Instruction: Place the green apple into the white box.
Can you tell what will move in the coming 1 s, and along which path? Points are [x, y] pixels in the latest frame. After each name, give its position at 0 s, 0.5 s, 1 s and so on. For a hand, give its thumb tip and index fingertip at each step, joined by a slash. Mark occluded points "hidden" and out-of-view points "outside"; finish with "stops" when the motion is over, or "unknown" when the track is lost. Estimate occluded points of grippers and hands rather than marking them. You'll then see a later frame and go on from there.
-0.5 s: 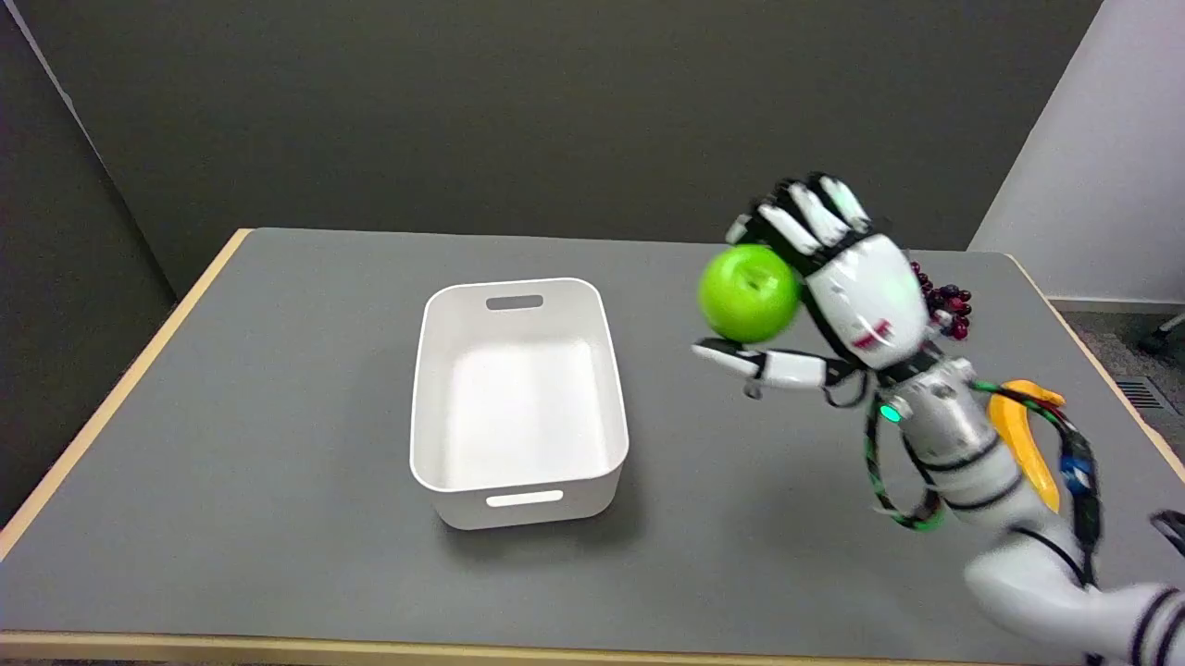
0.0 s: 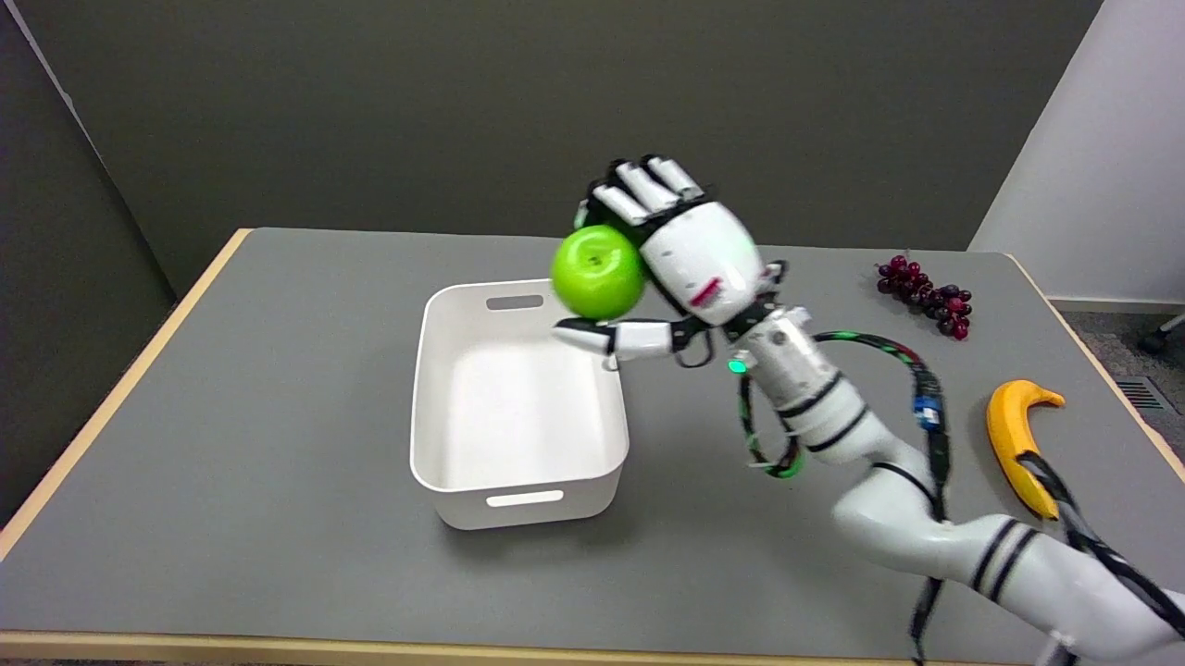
green apple: [598, 272] [528, 329] [539, 418]
white robot hand: [554, 329]/[578, 224] [489, 385]/[513, 289] [491, 385]/[489, 265]

